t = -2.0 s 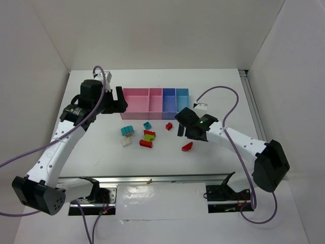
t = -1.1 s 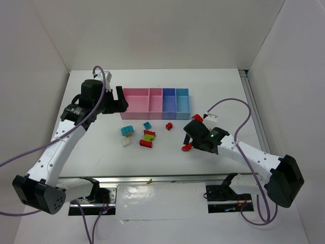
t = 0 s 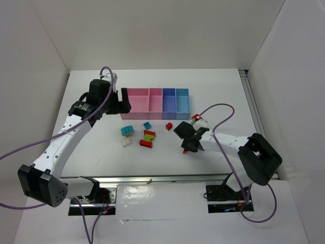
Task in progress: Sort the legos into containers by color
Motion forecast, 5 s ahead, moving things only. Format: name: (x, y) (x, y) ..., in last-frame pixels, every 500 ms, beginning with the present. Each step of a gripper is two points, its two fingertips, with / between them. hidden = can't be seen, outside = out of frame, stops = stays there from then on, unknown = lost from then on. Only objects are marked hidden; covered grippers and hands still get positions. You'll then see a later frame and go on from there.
red sloped brick: (186, 149) (173, 117) (171, 100) (169, 108) (166, 109) hidden hidden (166, 109) (166, 109) (166, 109) hidden
small red brick: (169, 126) (169, 126) (169, 126) (169, 126) (169, 126) hidden (169, 127) hidden (172, 105) hidden (171, 103)
robot's left gripper: (113, 107)/(130, 107) (107, 107)/(125, 104) (108, 112)/(125, 110) (109, 113)/(126, 111) (110, 114)/(127, 112) (111, 113)/(128, 111) (113, 110)/(130, 107) (126, 130)/(141, 129) (125, 133)/(141, 131) (123, 128)/(139, 126) (108, 120)/(124, 114)
robot's right gripper: (187, 145)/(190, 147) (174, 113)/(179, 115) (171, 95)/(175, 96) (168, 96)/(181, 98) (166, 125)/(181, 127) (164, 125)/(174, 126) (169, 120)/(175, 121) (169, 93)/(175, 94) (167, 97)/(177, 98) (165, 111)/(178, 111) (142, 127)/(156, 122)

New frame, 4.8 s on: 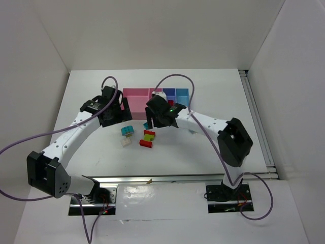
small teal square brick: (147, 126) hidden hidden hidden hidden hidden (182, 103) stops
rounded red flower brick: hidden hidden hidden hidden hidden (198, 120) (198, 120) (198, 120) (198, 120) (200, 120) (199, 109)
small lime square brick: hidden hidden hidden hidden hidden (194, 125) (194, 125) (194, 125) (194, 125) (195, 124) (193, 112)
teal rectangular brick: (192, 128) hidden hidden hidden hidden (192, 128) (192, 128) (192, 128) (192, 128) (193, 127) (189, 113)
long lime brick: hidden hidden hidden hidden hidden (197, 129) (197, 129) (197, 129) (197, 129) (197, 129) (193, 116)
robot's left gripper: (113, 123)/(130, 118) (104, 119)/(120, 113) (103, 119)/(119, 112) (102, 119)/(118, 111) (103, 117)/(119, 110) (110, 121)/(125, 116) (111, 124)/(127, 120) (115, 120)/(131, 116) (118, 120)/(134, 117) (118, 119)/(134, 116) (123, 110)/(139, 108)
robot's right gripper: (151, 125)/(164, 123) (140, 127)/(153, 123) (143, 128)/(152, 125) (146, 123)/(151, 121) (178, 88)/(184, 88) (179, 95)/(186, 95) (180, 96)/(190, 97) (193, 110)/(209, 113) (194, 120)/(209, 119) (195, 122)/(204, 120) (195, 115)/(201, 115)

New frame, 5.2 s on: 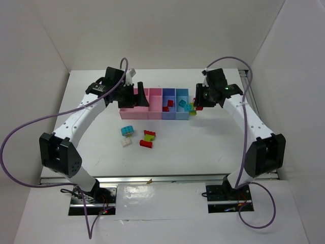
rounded red flower brick: (198, 104) (191, 97) (185, 94) (183, 93) (183, 93) (182, 94) (182, 95) (181, 94) (188, 91) (191, 93) (184, 93)
small lime square brick: (192, 106) (184, 100) (178, 96) (176, 96) (176, 96) (176, 97) (175, 97) (174, 96) (181, 92) (184, 94) (178, 95)
teal rectangular brick: (188, 107) (179, 101) (173, 97) (171, 97) (171, 97) (171, 99) (170, 99) (169, 98) (176, 93) (179, 94) (173, 96)
long lime brick: (191, 111) (180, 104) (171, 100) (167, 99) (167, 99) (167, 101) (163, 101) (154, 98) (138, 96) (134, 104) (133, 105)
robot's left gripper: (134, 107)/(148, 105) (160, 102)/(171, 109) (150, 93)/(157, 93) (157, 97)/(158, 97) (165, 98)/(166, 99) (166, 97)/(167, 97) (165, 98)/(165, 98) (152, 95)/(154, 94) (135, 94)/(140, 92) (129, 98)/(138, 95) (135, 98)/(147, 93)
robot's right gripper: (195, 105)/(201, 105) (185, 97)/(189, 98) (183, 94)/(186, 95) (182, 94)/(183, 95) (182, 94)/(182, 94) (181, 95)/(181, 96) (180, 96)/(181, 96) (180, 95)/(181, 95) (186, 91)/(189, 92) (189, 93)/(193, 95) (179, 95)/(184, 95)

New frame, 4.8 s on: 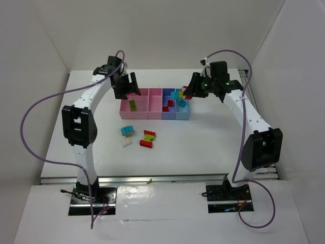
rounded red flower brick: (187, 93) (179, 94) (177, 94) (177, 94) (183, 90) (196, 87) (206, 87) (205, 88) (198, 90) (189, 93) (187, 95)
small lime square brick: (181, 95) (174, 95) (171, 96) (171, 96) (178, 92) (192, 88) (202, 88) (201, 89) (193, 91) (183, 94) (181, 97)
teal rectangular brick: (175, 95) (168, 97) (166, 97) (166, 98) (168, 97) (174, 93) (180, 96) (182, 105) (183, 108) stops
robot's left gripper: (128, 98)/(140, 94) (156, 105)/(163, 101) (158, 102)/(166, 97) (167, 101)/(169, 100) (168, 98)/(171, 97) (169, 96)/(172, 94) (181, 98)/(184, 97) (176, 98)/(186, 95) (165, 88)/(176, 92) (161, 97)/(169, 108) (172, 92)/(179, 107)
robot's right gripper: (184, 94)/(189, 95) (175, 95)/(181, 95) (173, 95)/(179, 96) (173, 96)/(179, 96) (181, 90)/(187, 90) (192, 87)/(198, 89) (206, 87)/(213, 90) (205, 88)/(212, 91) (193, 88)/(197, 90) (186, 94)/(188, 96) (186, 95)/(187, 98)

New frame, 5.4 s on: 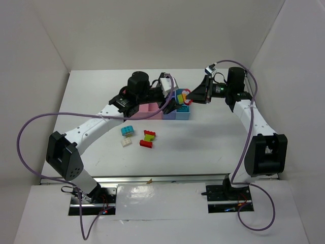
rounded red flower brick: (187, 97) (186, 98) (186, 98) (188, 93) (180, 87) (174, 91) (171, 100) (169, 102) stops
small lime square brick: (180, 99) (180, 100) (180, 99) (166, 95) hidden hidden (136, 99) (137, 101) (137, 101) (139, 102) (144, 105)
robot's left gripper: (176, 89)/(182, 105) (179, 91)/(183, 106) (181, 98)/(182, 104) (169, 95)/(171, 101) (141, 85)/(145, 87) (138, 91)/(143, 91) (134, 99)/(139, 98) (135, 99)/(140, 99) (138, 100)/(142, 100) (130, 100)/(143, 97) (116, 116)/(130, 113)
robot's right gripper: (186, 97)/(186, 99) (186, 98)/(186, 100) (185, 99)/(185, 102) (187, 95)/(188, 97) (184, 87)/(187, 89) (171, 96)/(176, 97) (168, 98)/(173, 99) (166, 94)/(177, 95) (187, 91)/(198, 93) (185, 96)/(197, 98) (168, 114)/(180, 113)

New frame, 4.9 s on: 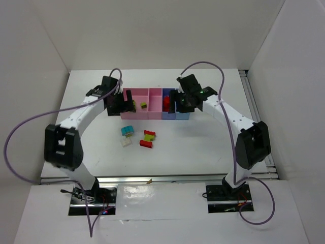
white brick: (126, 142) (126, 142) (126, 142) hidden hidden (142, 136) (148, 120) (158, 101) (156, 106) hidden hidden
robot's left gripper: (120, 114)/(134, 111) (120, 139)/(134, 137) (121, 139)/(135, 137) (126, 143)/(138, 142) (131, 144)/(144, 144) (133, 140)/(139, 141) (147, 110)/(153, 110) (153, 102)/(158, 102) (149, 103)/(160, 102) (106, 95)/(118, 91) (87, 104)/(98, 98)
robot's right gripper: (170, 112)/(182, 111) (164, 117)/(177, 115) (165, 116)/(177, 115) (165, 117)/(178, 116) (166, 118)/(179, 117) (166, 118)/(179, 117) (173, 114)/(186, 114) (188, 101)/(202, 103) (187, 102)/(201, 104) (144, 129)/(156, 119) (128, 134)/(136, 121)

